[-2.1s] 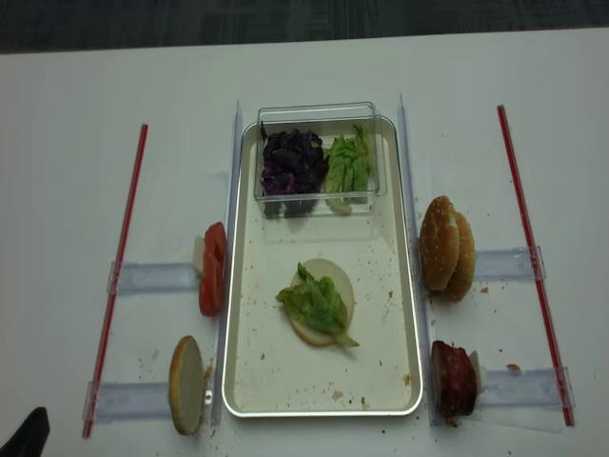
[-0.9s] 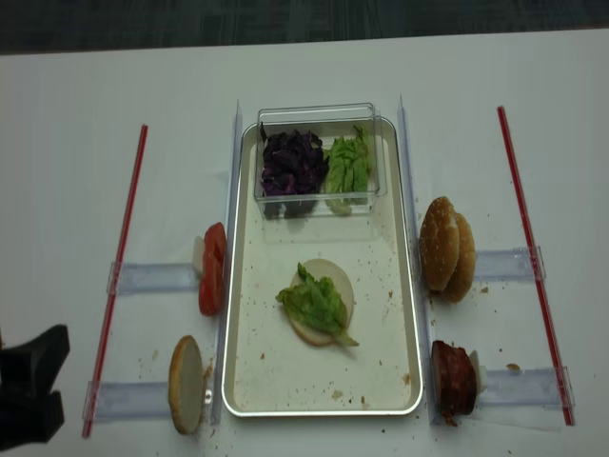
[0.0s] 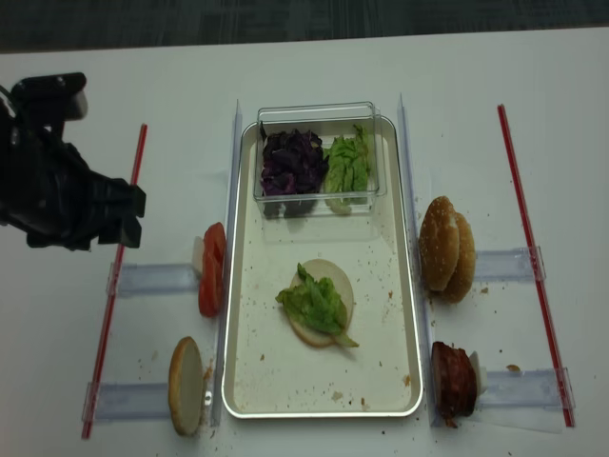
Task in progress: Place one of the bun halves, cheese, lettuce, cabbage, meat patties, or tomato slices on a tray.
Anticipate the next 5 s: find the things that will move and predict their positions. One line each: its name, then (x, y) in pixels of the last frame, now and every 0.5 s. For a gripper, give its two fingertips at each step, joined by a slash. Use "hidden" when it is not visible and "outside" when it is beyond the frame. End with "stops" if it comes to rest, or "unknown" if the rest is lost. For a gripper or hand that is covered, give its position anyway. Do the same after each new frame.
black robot gripper: (83, 248)/(135, 246) (100, 249)/(148, 255) (120, 235)/(167, 239) (172, 242)/(216, 253) (181, 257)/(226, 266) (191, 255)/(232, 261) (200, 253)/(238, 257) (205, 254)/(238, 257) (208, 255)/(237, 259) stops

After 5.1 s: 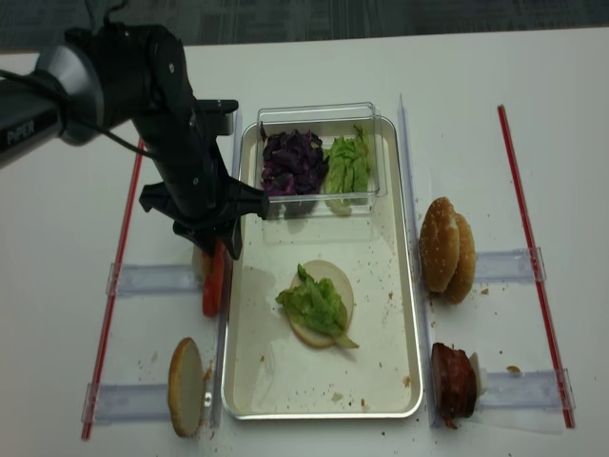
red tomato slice: (218, 258) (218, 258) (216, 258) (215, 258) (214, 258) (213, 250) (210, 234) (244, 235) (292, 243) (306, 245) (319, 261)
black robot gripper: (211, 256)/(236, 260) (212, 255)/(235, 257) (209, 252)/(225, 255) (209, 251)/(221, 254) (209, 252)/(219, 254) (208, 241)/(217, 244) (204, 223)/(213, 226) (237, 224)/(246, 226) (285, 233)/(292, 235) (299, 234)/(307, 235) (312, 251)/(320, 251)

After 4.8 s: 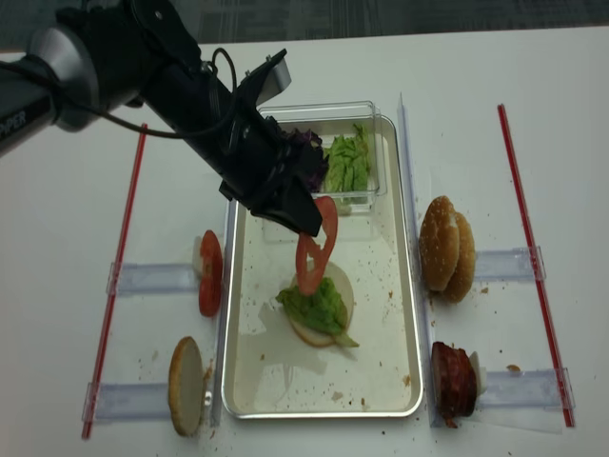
red tomato slice: (316, 246) (325, 295) (324, 302) (319, 282) (323, 289) (325, 297) (320, 309) (317, 311) (316, 304) stops
green lettuce leaf: (315, 305) (315, 305) (315, 305) (315, 305) (315, 307) (316, 310) (314, 316) (313, 318) (315, 313) stops
black robot gripper: (308, 235)/(317, 235) (320, 283)/(328, 284) (318, 290)/(326, 291) (311, 271)/(318, 271) (314, 277)/(321, 277) (314, 286)/(323, 285) (306, 299)/(314, 298) (303, 302)/(310, 301) (303, 294)/(310, 293) (301, 289)/(312, 287) (298, 284)/(320, 282)

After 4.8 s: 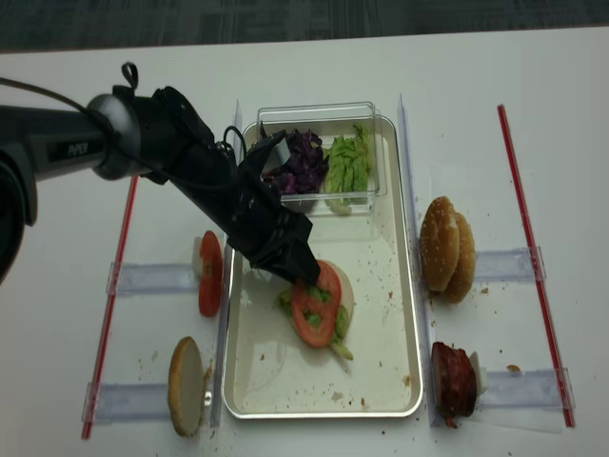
black robot gripper: (300, 287)/(315, 283) (295, 280)/(325, 281) (293, 276)/(325, 279) (281, 252)/(318, 257) (256, 204)/(297, 217) (235, 179)/(280, 200) (220, 172)/(265, 196) (168, 156)/(214, 177) (113, 150)/(163, 161) (108, 152)/(158, 159) (101, 179)/(154, 187)

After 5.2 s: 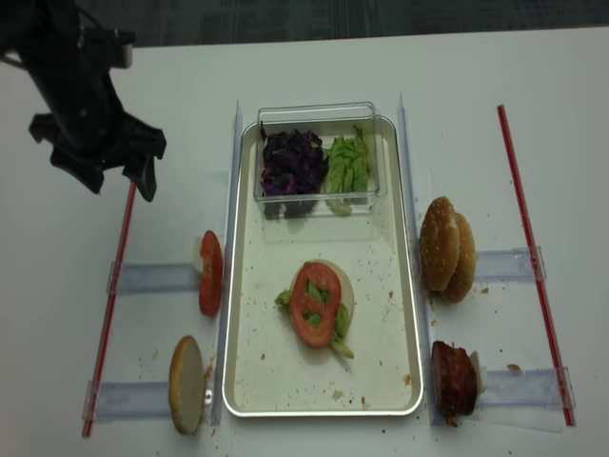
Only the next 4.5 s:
black robot gripper: (96, 192)/(149, 201) (61, 236)/(122, 247) (27, 360)/(95, 351) (10, 388)/(84, 402) (2, 410)/(70, 419) (0, 410)/(69, 417) (0, 406)/(62, 412) (0, 406)/(53, 412) stops

